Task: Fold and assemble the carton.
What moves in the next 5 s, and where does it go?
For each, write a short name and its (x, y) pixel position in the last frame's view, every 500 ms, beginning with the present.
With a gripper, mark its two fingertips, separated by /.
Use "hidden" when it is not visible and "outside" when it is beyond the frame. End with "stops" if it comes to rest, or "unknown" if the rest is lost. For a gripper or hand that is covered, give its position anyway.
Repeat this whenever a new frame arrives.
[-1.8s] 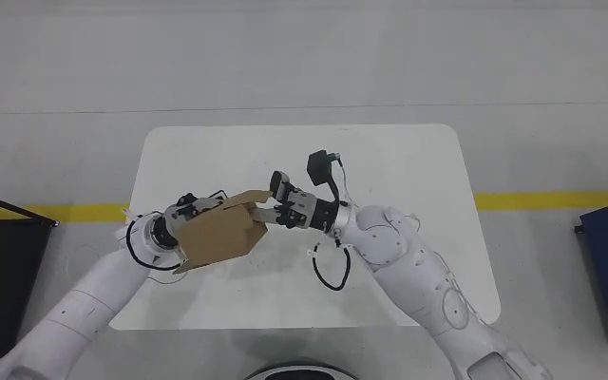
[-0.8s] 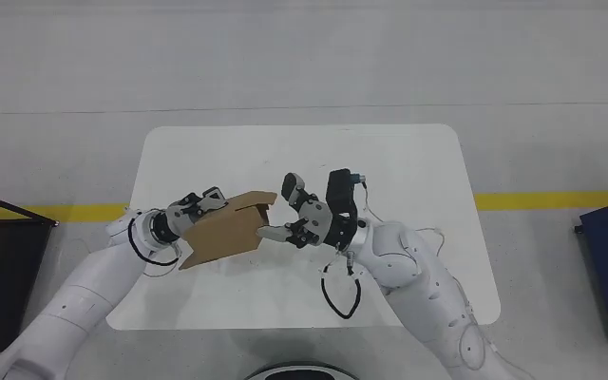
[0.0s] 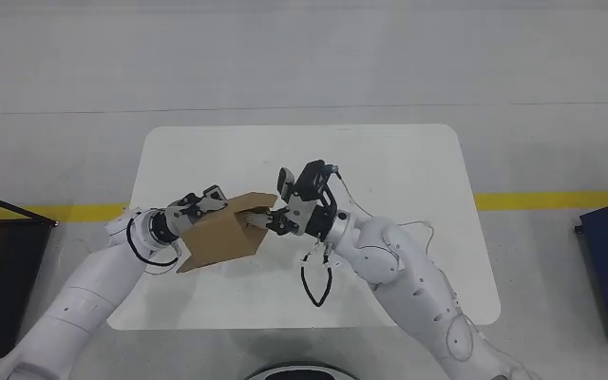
right gripper: (244, 218)/(282, 170) (269, 195)/(304, 159) (260, 199)/(292, 160) (264, 199)/(290, 159) (254, 223)/(284, 174) (266, 215)/(292, 168) (273, 205)/(299, 163) (279, 196)/(304, 158) (271, 204)/(296, 163) (250, 228)/(278, 176) (250, 225)/(282, 173)

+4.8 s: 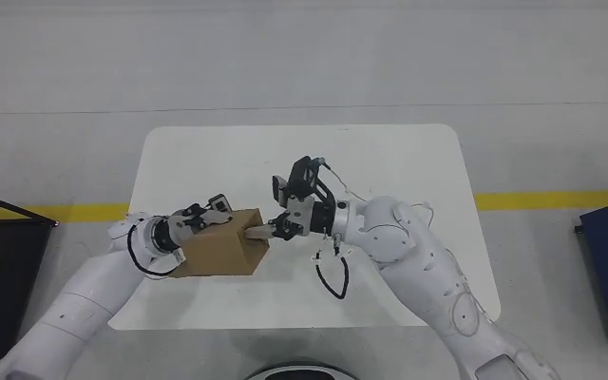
brown cardboard carton: (221, 243) (232, 235) (248, 228) (258, 232) (256, 229) (256, 229) (256, 229) (256, 229) (259, 227) (273, 222) (275, 218)
left gripper: (233, 218)/(233, 242) (246, 212)/(244, 236) (273, 216)/(264, 229) (263, 203)/(257, 219) (218, 146)/(217, 193) (182, 137)/(193, 191) (169, 138)/(185, 192) stops
right gripper: (244, 232)/(275, 178) (273, 222)/(304, 172) (322, 226)/(350, 182) (335, 235)/(363, 199) (294, 235)/(327, 210) (268, 244)/(295, 211) (259, 247)/(283, 209) (259, 244)/(283, 206) (264, 238)/(285, 204) (281, 223)/(294, 208) (285, 216)/(298, 210)

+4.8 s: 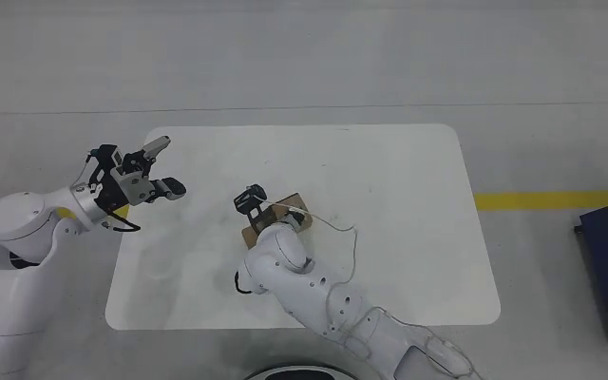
brown cardboard carton: (277, 220) (271, 213) (279, 224) (301, 228) (293, 233) stops
left gripper: (169, 138)/(185, 192) (169, 138)/(185, 192) (169, 138)/(185, 192) (169, 138)/(185, 192) (204, 157)/(208, 208) stops
right gripper: (287, 220)/(300, 213) (281, 209)/(294, 205) (285, 223)/(295, 226) (299, 228)/(314, 234) (300, 237)/(309, 239) (288, 231)/(305, 240) (286, 229)/(303, 239) (286, 229)/(301, 237) stops

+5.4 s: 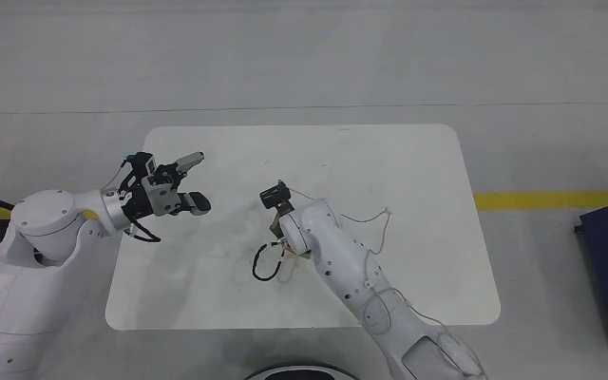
brown cardboard carton: (294, 232) (301, 227) (299, 226) (297, 226) (295, 226) (295, 227) (294, 222) (293, 216) stops
right gripper: (283, 230)/(295, 237) (290, 227)/(301, 235) (286, 226)/(297, 234) (285, 225)/(296, 233) (284, 224)/(295, 232) (290, 219)/(299, 228) (294, 212)/(301, 216) (296, 205)/(302, 202) (296, 207)/(301, 199) (294, 215)/(298, 204) (291, 210)/(295, 204)

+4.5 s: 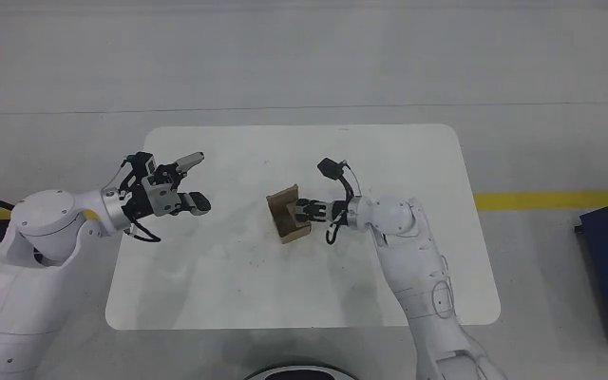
left gripper: (203, 155)/(209, 207) (203, 155)/(209, 207) (266, 204)/(241, 246) (286, 198)/(261, 237) (300, 194)/(274, 228) (309, 199)/(284, 227) (310, 193)/(287, 220) (272, 150)/(256, 187) (214, 136)/(218, 180) (217, 137)/(220, 180) (220, 137)/(222, 181)
right gripper: (294, 215)/(298, 204) (291, 210)/(295, 204) (290, 207)/(295, 209) (290, 207)/(295, 209) (314, 210)/(318, 201) (310, 214)/(314, 205) (300, 218)/(304, 210) (296, 218)/(302, 210) (275, 212)/(289, 219) (269, 216)/(282, 222) (263, 221)/(276, 225)

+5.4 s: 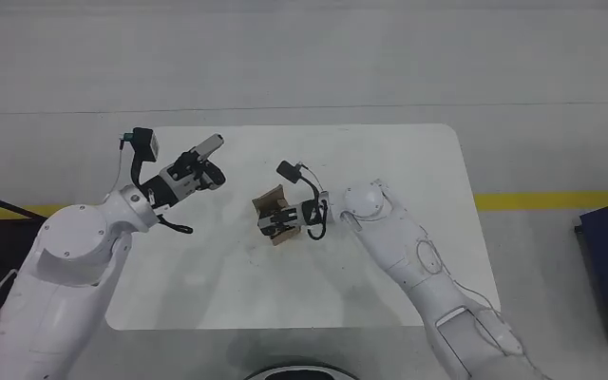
brown cardboard carton: (276, 216) (269, 216) (270, 216) (270, 218) (271, 220) (270, 222) (266, 223) (260, 222) (249, 223) (243, 226) (243, 226)
left gripper: (222, 138)/(223, 181) (226, 140)/(226, 184) (249, 149)/(241, 195) (258, 155)/(248, 200) (263, 159)/(252, 204) (271, 166)/(257, 208) (283, 177)/(263, 214) (276, 174)/(255, 208) (252, 179)/(230, 206) (232, 202)/(209, 218) (225, 219)/(204, 233)
right gripper: (258, 224)/(271, 227) (261, 226)/(267, 220) (262, 221)/(268, 219) (266, 223)/(271, 224) (271, 227)/(275, 231) (276, 229)/(279, 236) (281, 229)/(283, 236) (280, 227)/(282, 234) (273, 226)/(276, 234) (268, 227)/(271, 235) (268, 227)/(271, 235)

